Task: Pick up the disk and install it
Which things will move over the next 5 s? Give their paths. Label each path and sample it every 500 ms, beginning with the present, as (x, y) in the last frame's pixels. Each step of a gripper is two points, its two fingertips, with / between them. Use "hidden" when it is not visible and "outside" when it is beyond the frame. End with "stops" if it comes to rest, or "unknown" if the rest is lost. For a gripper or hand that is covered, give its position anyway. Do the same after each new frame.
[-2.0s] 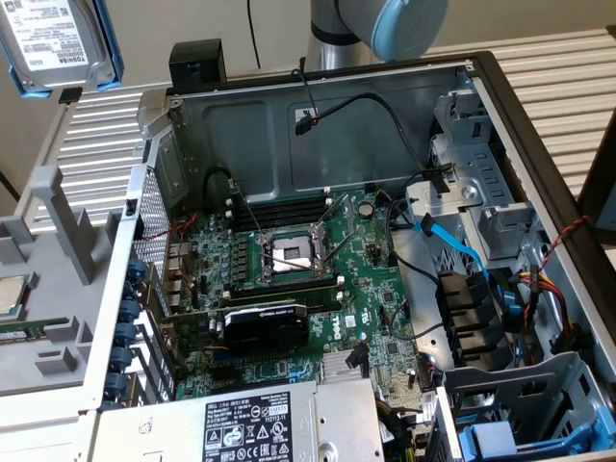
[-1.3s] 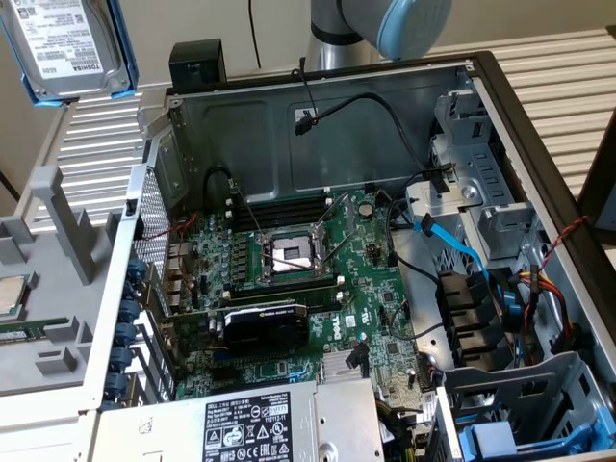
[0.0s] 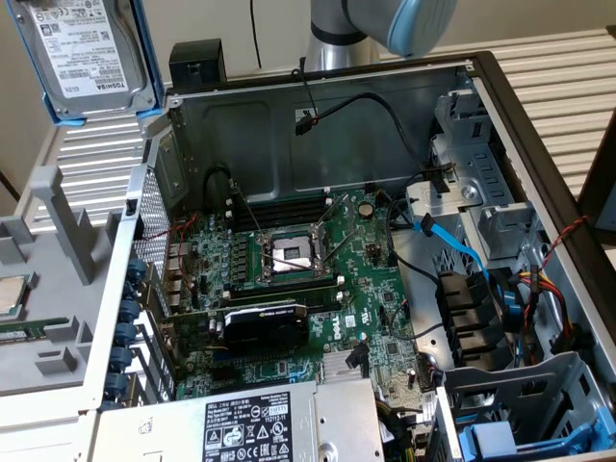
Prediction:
hard disk in blue caddy: (68, 0) (88, 0) (106, 0) (125, 0) (135, 6) (153, 10) (176, 14) (197, 20) (214, 27) (230, 32) (247, 36)
black Robotiq gripper: outside (58, 3)/(65, 0) (70, 4)/(77, 0) (90, 7)/(96, 0) (98, 16)/(104, 8) (116, 21)/(121, 13) (139, 25)/(144, 17) (160, 32)/(164, 23) (177, 39)/(181, 30) (193, 45)/(196, 36) (211, 48)/(213, 40)

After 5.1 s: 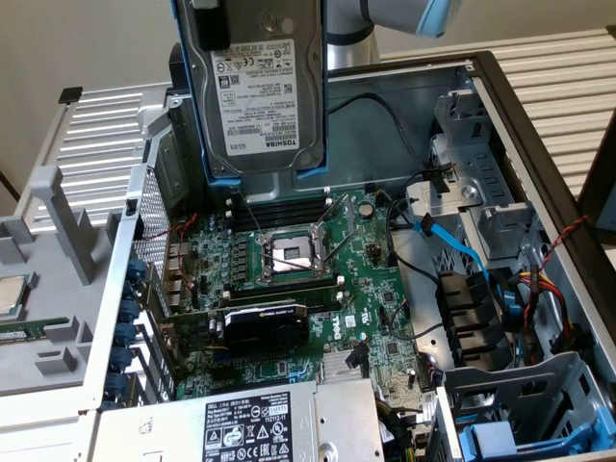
hard disk in blue caddy: (250, 37) (256, 49) (269, 58) (289, 61) (313, 61) (342, 60) (352, 65) (363, 71) (373, 77) (384, 83) (400, 76)
black Robotiq gripper: (215, 49)/(217, 40) (220, 62)/(222, 52) (231, 71)/(233, 61) (252, 75)/(253, 66) (278, 76)/(278, 67) (307, 75)/(306, 65) (317, 81)/(316, 72) (328, 88)/(326, 78) (338, 94)/(336, 84) (348, 101)/(346, 90) (365, 94)/(361, 83)

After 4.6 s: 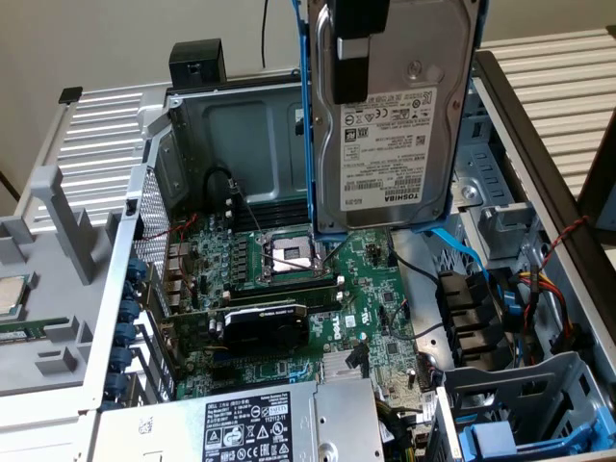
hard disk in blue caddy: (386, 84) (403, 74) (421, 64) (433, 64) (446, 64) (459, 64) (472, 64) (487, 65) (502, 67) (520, 71) (540, 77)
black Robotiq gripper: (350, 102)/(347, 91) (368, 91)/(365, 81) (386, 81)/(382, 70) (398, 81)/(394, 70) (411, 81)/(406, 70) (423, 81)/(418, 70) (435, 81)/(430, 70) (450, 83)/(443, 72) (465, 85)/(457, 74) (482, 89)/(475, 78) (502, 96)/(494, 84)

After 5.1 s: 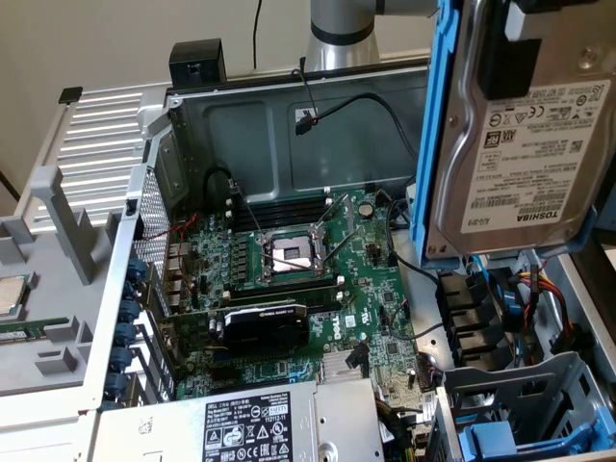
hard disk in blue caddy: (544, 78) (563, 81) (577, 84) (582, 87) (587, 90) (592, 93) (596, 99) (594, 121) (593, 142) (592, 163) (589, 188)
black Robotiq gripper: (506, 97)/(498, 86) (527, 100)/(517, 89) (541, 103)/(530, 92) (546, 106)/(535, 94) (551, 109)/(540, 97) (556, 112)/(545, 100) (560, 119)/(548, 106) (559, 141)/(548, 128) (558, 163)/(547, 149) (557, 185)/(547, 170) (555, 211)/(545, 196)

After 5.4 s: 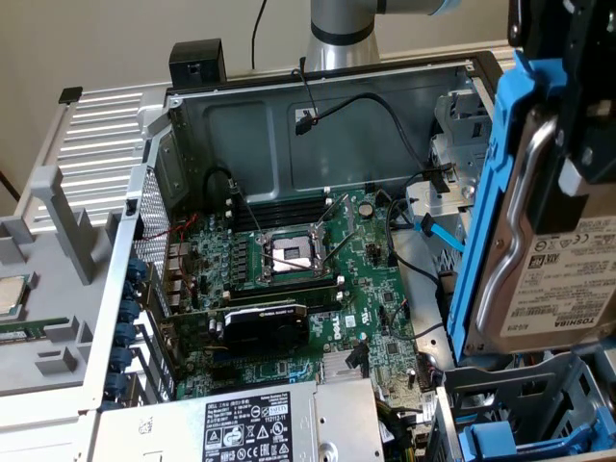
hard disk in blue caddy: (586, 209) (582, 225) (579, 242) (575, 259) (573, 272) (574, 281) (569, 280) (567, 279) (568, 280) stops
black Robotiq gripper: (553, 232)/(543, 217) (550, 249)/(540, 233) (547, 266)/(537, 250) (544, 282)/(534, 266) (542, 296)/(533, 280) (544, 305)/(534, 289) (540, 304)/(530, 288) (537, 304)/(528, 287) (538, 304)/(529, 288) stops

